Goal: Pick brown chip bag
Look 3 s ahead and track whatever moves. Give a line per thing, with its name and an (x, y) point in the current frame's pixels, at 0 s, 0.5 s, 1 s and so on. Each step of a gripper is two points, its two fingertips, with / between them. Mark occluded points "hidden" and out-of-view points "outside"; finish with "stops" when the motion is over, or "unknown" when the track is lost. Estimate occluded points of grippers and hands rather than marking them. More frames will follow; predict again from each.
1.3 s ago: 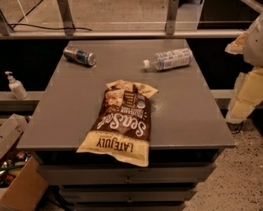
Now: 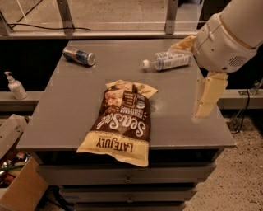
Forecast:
brown chip bag: (122, 122) (122, 122) (122, 122) (121, 121) (117, 117) (115, 108) (113, 99)
robot gripper: (169, 50)/(196, 121) (133, 70)/(171, 132) (105, 85)/(148, 139) (98, 96)/(130, 134) (101, 108)/(116, 126) (101, 99)/(112, 109) (101, 89)/(107, 92)

